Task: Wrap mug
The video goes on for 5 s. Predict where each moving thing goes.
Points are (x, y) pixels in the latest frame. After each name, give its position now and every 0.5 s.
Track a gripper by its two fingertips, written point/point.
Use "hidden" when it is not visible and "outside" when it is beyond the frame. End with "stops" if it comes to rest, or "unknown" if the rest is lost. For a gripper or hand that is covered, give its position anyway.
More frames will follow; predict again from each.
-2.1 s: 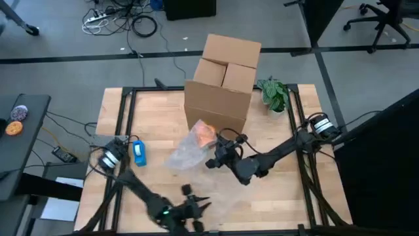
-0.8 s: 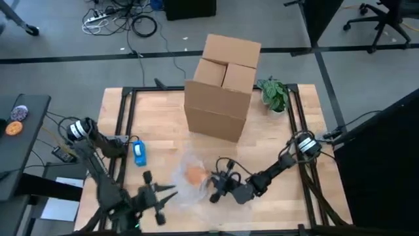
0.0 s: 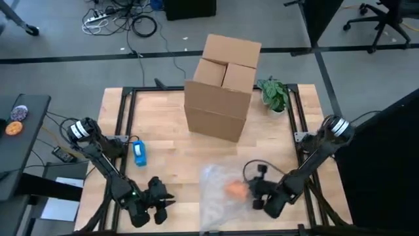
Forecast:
orange mug: (237, 190) (230, 178) (219, 174) (216, 169) (206, 177) (198, 184) (190, 191) (188, 196) (187, 198) (182, 201) (175, 203)
clear bubble wrap: (224, 195) (221, 194) (225, 176) (224, 172) (220, 175) (215, 180) (210, 185) (206, 189) (204, 189) (202, 187) (198, 183)
left gripper: (175, 197)/(176, 201) (194, 197)/(196, 202) (214, 184)/(215, 188) (208, 178)/(210, 183) (186, 183)/(188, 188) (187, 184)/(188, 193) (189, 184)/(188, 197) (193, 186)/(191, 200) (197, 190)/(195, 201) (193, 195)/(191, 204) (186, 200)/(183, 206)
right gripper: (243, 187)/(244, 183) (238, 178)/(240, 174) (229, 173)/(230, 169) (226, 171)/(228, 167) (214, 180)/(216, 176) (206, 187)/(208, 183) (199, 194)/(200, 190) (196, 198)/(197, 194) (196, 199)/(197, 195) (201, 202)/(202, 192) (214, 189)/(216, 179)

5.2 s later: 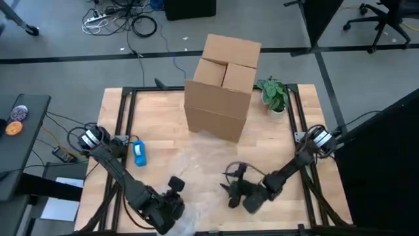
orange mug: (172, 204) (170, 201) (174, 199) (178, 196) (183, 194) (189, 191) (188, 189) (183, 188) stops
clear bubble wrap: (196, 182) (199, 182) (203, 183) (207, 184) (211, 186) (220, 186) (218, 185) (215, 185) (214, 185) (216, 184) (212, 184)
left gripper: (183, 202)/(180, 207) (181, 197)/(179, 203) (185, 193)/(184, 199) (189, 189)/(188, 195) (193, 186)/(192, 191) (197, 180)/(196, 187) (197, 178)/(196, 185) (192, 177)/(191, 184) (186, 177)/(185, 184) (185, 179)/(184, 185) (183, 181)/(182, 186)
right gripper: (219, 184)/(222, 173) (228, 174)/(231, 168) (233, 173)/(235, 168) (238, 171)/(239, 167) (242, 170)/(244, 167) (267, 171)/(268, 168) (253, 175)/(255, 169) (241, 176)/(244, 169) (250, 168)/(252, 164) (257, 163)/(258, 161) (237, 178)/(239, 170)

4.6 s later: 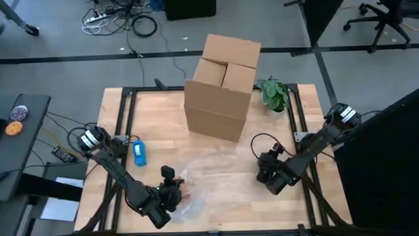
orange mug: (179, 188) (183, 187) (186, 190) (187, 190) (187, 190) (188, 191) (191, 200) (186, 200) (184, 187) (176, 186) (174, 187)
clear bubble wrap: (215, 184) (211, 184) (209, 187) (210, 188) (210, 185) (210, 185) (210, 185) (209, 185) stops
left gripper: (185, 180)/(183, 185) (183, 182)/(181, 186) (179, 188)/(178, 191) (178, 189)/(177, 192) (178, 189)/(177, 192) (176, 187)/(175, 192) (163, 179)/(164, 185) (159, 212)/(159, 219) (156, 215)/(157, 221) (155, 208)/(156, 210) (164, 200)/(166, 203)
right gripper: (257, 164)/(258, 161) (232, 182)/(234, 172) (242, 172)/(243, 168) (238, 176)/(240, 168) (207, 189)/(208, 179) (194, 191)/(194, 181) (194, 193)/(191, 188) (188, 191)/(186, 188) (188, 180)/(187, 176) (181, 180)/(181, 177) (180, 192)/(183, 183)

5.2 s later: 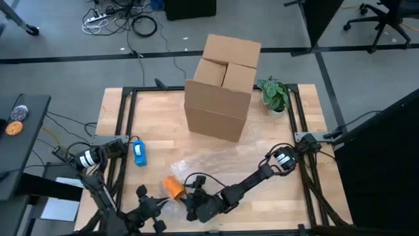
left gripper: (168, 197)/(170, 200) (173, 194)/(174, 196) (175, 194)/(177, 197) (173, 187)/(175, 191) (170, 181)/(173, 185) (168, 174)/(171, 179) (169, 175)/(171, 179) (169, 175)/(171, 179) (170, 175)/(172, 180) (171, 177)/(174, 181) (172, 178)/(175, 182)
right gripper: (179, 197)/(183, 185) (190, 221)/(190, 203) (177, 207)/(180, 196) (177, 202)/(180, 193) (177, 197)/(179, 190) (177, 192)/(179, 187) (176, 192)/(177, 188) (175, 193)/(176, 189) (174, 193)/(175, 190) (176, 199)/(178, 195) (177, 201)/(179, 197)

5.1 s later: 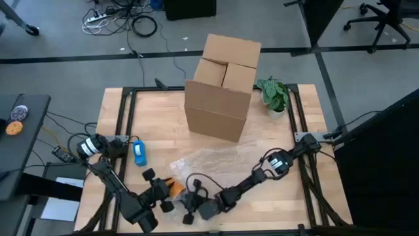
orange mug: (174, 187) (174, 187) (173, 185) (170, 179) stops
left gripper: (172, 178)/(175, 182) (172, 178)/(175, 182) (173, 178)/(175, 183) (175, 178)/(177, 182) (173, 177)/(175, 181) (165, 176)/(167, 180) (168, 173)/(170, 176) stops
right gripper: (177, 201)/(179, 197) (181, 214)/(183, 211) (176, 198)/(177, 195) (176, 189)/(177, 186) (175, 185)/(177, 182) (174, 185)/(176, 182) (175, 186)/(177, 182) (177, 186)/(178, 183) (183, 199)/(186, 188) (175, 210)/(177, 201) (172, 195)/(173, 191)

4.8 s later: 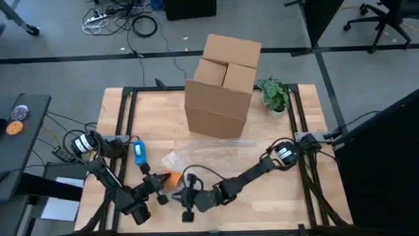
right gripper: (172, 198)/(173, 194) (173, 190)/(174, 187) (175, 186)/(176, 183) (181, 182)/(182, 179) (176, 209)/(178, 207) (179, 191)/(181, 189) (177, 182)/(178, 179) (175, 180)/(177, 177) (175, 181)/(176, 178) (175, 182)/(176, 179) (178, 185)/(180, 180)

